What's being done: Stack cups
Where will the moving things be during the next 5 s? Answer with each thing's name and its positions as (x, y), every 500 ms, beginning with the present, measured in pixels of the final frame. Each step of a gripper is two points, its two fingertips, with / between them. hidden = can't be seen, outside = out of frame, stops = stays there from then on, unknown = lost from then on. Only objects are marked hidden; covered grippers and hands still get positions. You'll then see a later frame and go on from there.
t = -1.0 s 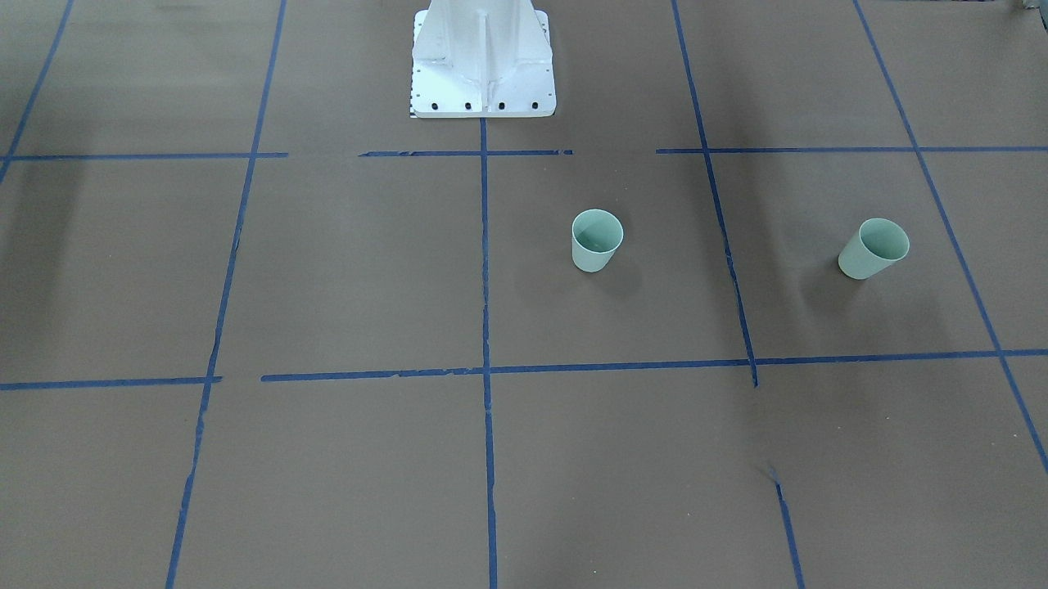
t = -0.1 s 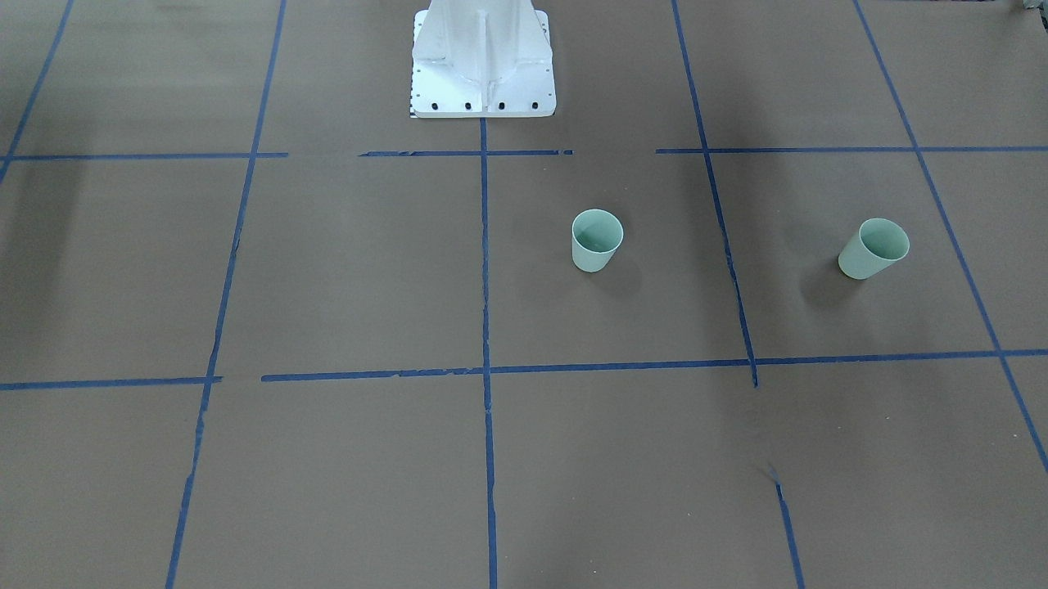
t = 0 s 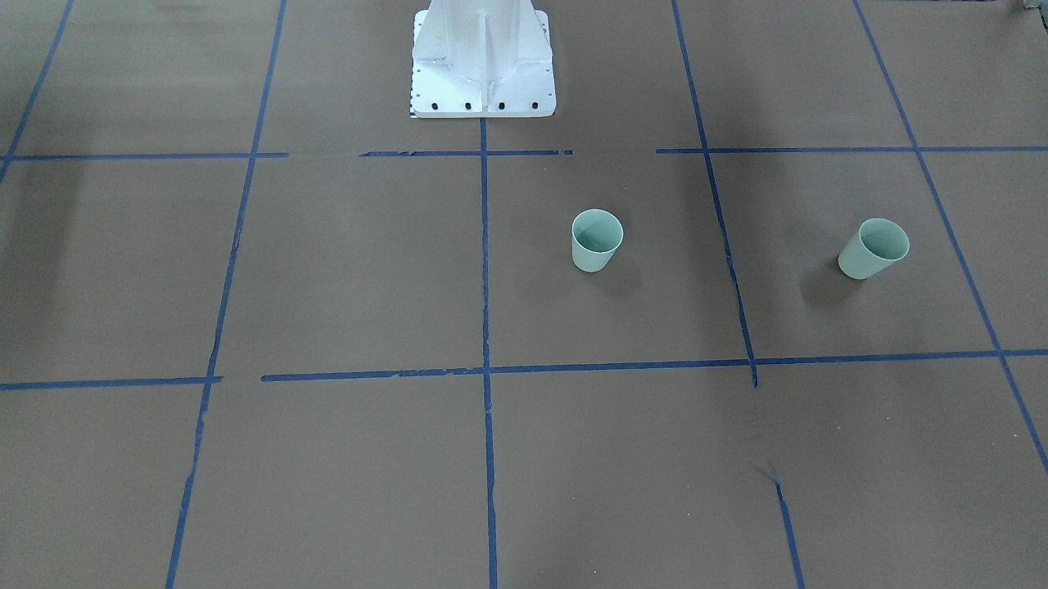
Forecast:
mint green cup: (873, 249) (873, 249) (873, 249) (873, 249) (870, 244) (793, 239) (705, 233) (649, 218) (608, 209) (602, 220) (600, 225)
robot's left gripper: outside (1028, 215)/(971, 214) (938, 233)/(890, 236) (915, 241)/(891, 243) (898, 240)/(896, 240) (861, 231)/(860, 232) (732, 223)/(730, 224) (645, 198)/(644, 199) (630, 193)/(629, 193) (632, 188)/(619, 196) (653, 172)/(607, 197)

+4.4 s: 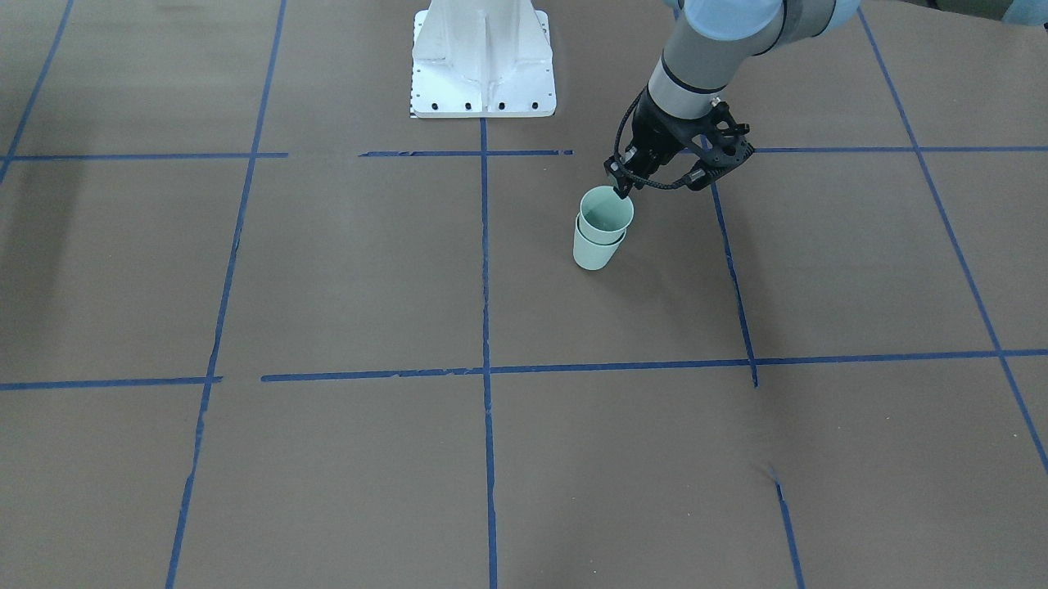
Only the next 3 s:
robot's left gripper: (633, 188)/(620, 196) (648, 172)/(604, 196) (713, 191)/(663, 210) (900, 215)/(840, 218) outside/(1044, 174) outside outside

